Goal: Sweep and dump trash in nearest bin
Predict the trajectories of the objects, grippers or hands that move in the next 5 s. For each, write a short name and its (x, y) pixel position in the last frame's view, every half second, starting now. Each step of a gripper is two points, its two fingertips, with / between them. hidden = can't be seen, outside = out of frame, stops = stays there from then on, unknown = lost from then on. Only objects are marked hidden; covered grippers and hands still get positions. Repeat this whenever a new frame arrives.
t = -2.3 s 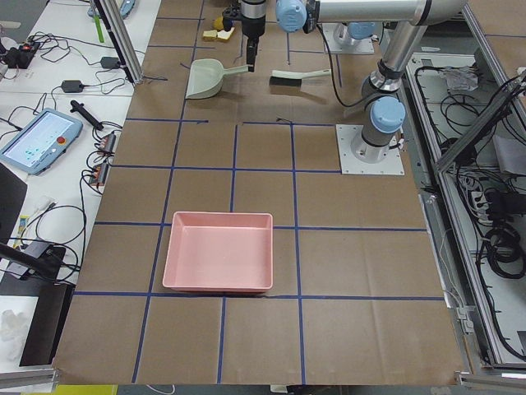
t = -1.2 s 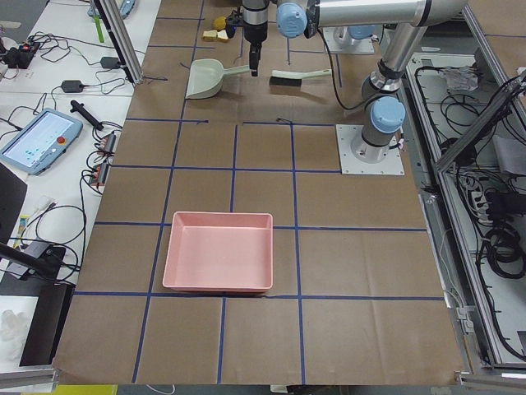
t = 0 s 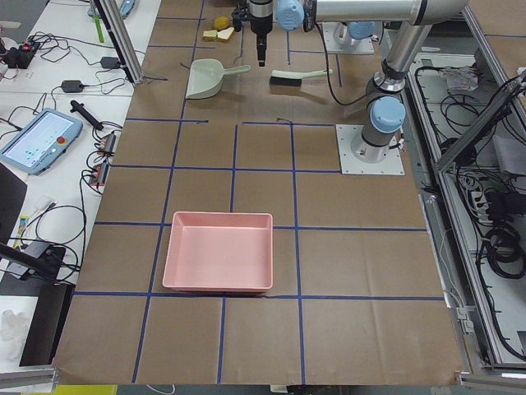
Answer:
robot's left gripper: (261, 68)/(262, 53) (282, 65)/(281, 51) (299, 68)/(298, 54) (304, 72)/(304, 58) (307, 77)/(308, 64) (312, 81)/(312, 69) (314, 82)/(313, 71) (314, 81)/(314, 72) (315, 82)/(315, 73) stops

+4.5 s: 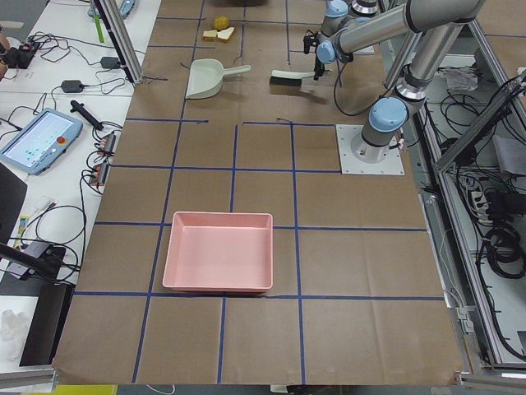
pale green hand brush: (294, 77) (294, 76) (291, 74) (285, 72) (279, 71) (272, 72) (266, 73) (260, 74) stops
robot's left gripper: (315, 81)/(315, 74) (315, 79)/(315, 76) (315, 77)/(314, 73) (310, 73)/(310, 69) (300, 68)/(300, 64) (293, 65)/(293, 62) (286, 69)/(286, 65) (284, 73)/(284, 69) stops
robot's right gripper: outside outside outside outside outside outside (245, 6)/outside (240, 20)/(239, 9) (237, 45)/(236, 33) (236, 67)/(236, 54) (238, 75)/(237, 62)

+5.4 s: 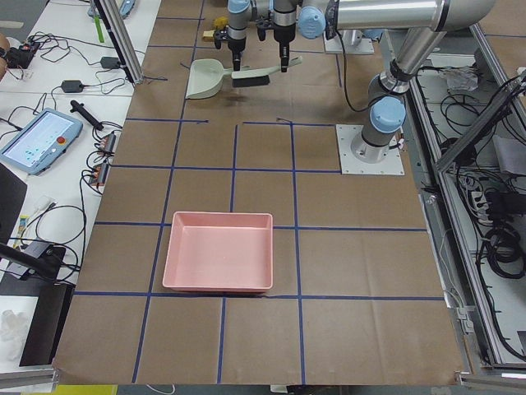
pale green hand brush: (260, 75) (263, 78) (266, 82) (268, 84) (269, 84) (269, 84) (270, 83) (270, 83) (269, 82) (263, 74) (257, 66)
pale green dustpan: (210, 77) (210, 77) (210, 77) (210, 77) (210, 77) (209, 65) (210, 51) (213, 37) (216, 24) (226, 13) (237, 3)
robot's left gripper: (284, 73)/(284, 69) (287, 76)/(287, 72) (292, 79)/(291, 75) (292, 80)/(291, 76) (292, 81)/(292, 76) (294, 81)/(293, 77) (294, 80)/(293, 75) (294, 79)/(294, 75) (294, 79)/(293, 75) (289, 72)/(289, 68) (274, 61)/(275, 56)
robot's right gripper: (236, 77)/(236, 64) (236, 79)/(236, 66) (236, 79)/(235, 67) (236, 78)/(235, 70) (236, 76)/(236, 71) (235, 65)/(235, 60) (233, 47)/(232, 42) (235, 29)/(233, 25) (245, 5)/(242, 1) outside outside

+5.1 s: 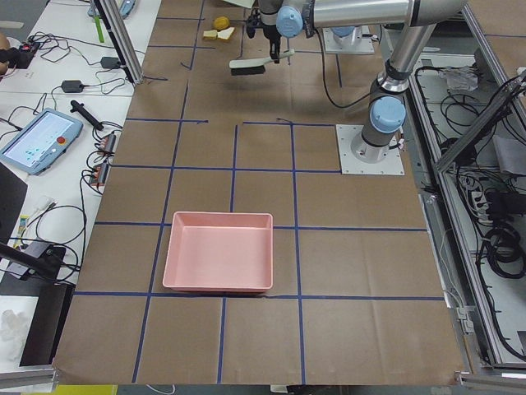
pale green hand brush: (256, 64) (241, 53) (227, 42) (221, 37) (223, 38) (226, 37) (229, 36) (233, 27) (237, 18) (233, 19) (227, 24)
pale green dustpan: (239, 1) (231, 1) (223, 1) (219, 2) (219, 5) (220, 8) (221, 11) stops
round yellow-brown potato: (221, 23) (221, 23) (221, 23) (221, 23) (221, 23) (221, 23) (221, 23) (218, 18) (215, 12) stops
robot's left gripper: (271, 58)/(272, 54) (254, 45)/(256, 41) (243, 39)/(244, 36) (238, 40)/(239, 37) (243, 39)/(244, 36) (249, 37)/(249, 35) (252, 35)/(252, 32) (254, 28)/(255, 24) (257, 17)/(257, 12) (256, 15)/(256, 10) (244, 23)/(245, 19)

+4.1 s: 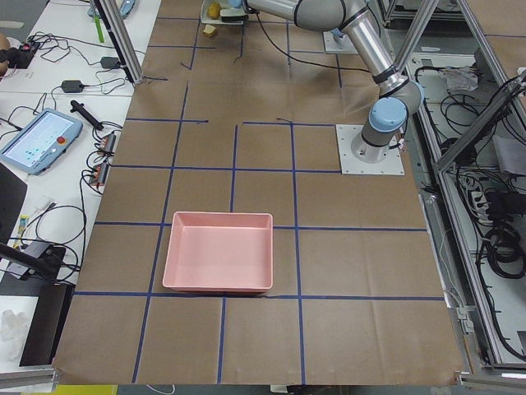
pale green hand brush: (238, 16) (232, 20) (225, 25) (219, 29) (219, 33) (222, 31) (226, 23) (229, 14) (234, 7) (243, 6) (248, 13)
yellow sponge piece: (210, 30) hidden hidden hidden hidden hidden hidden (213, 19) (217, 15) stops
robot's left gripper: (258, 15)/(258, 10) (253, 16)/(253, 12) (242, 25)/(242, 22) (238, 33)/(239, 31) (238, 37)/(239, 34) (240, 36)/(241, 33) (245, 28)/(246, 24) (250, 20)/(251, 16) (254, 14)/(255, 10) (264, 8)/(264, 3) (264, 10)/(265, 5)

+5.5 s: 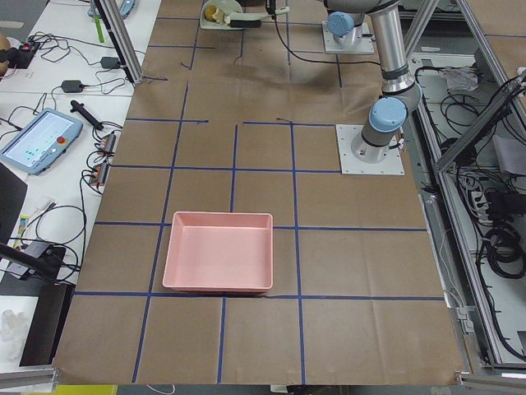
pale green hand brush: (253, 19) (268, 37) (280, 54) (286, 66) (291, 76) stops
robot's left gripper: (274, 20)/(274, 16) (292, 38)/(292, 34) (306, 58)/(306, 54) (314, 73)/(313, 69) (314, 79)/(313, 76) stops

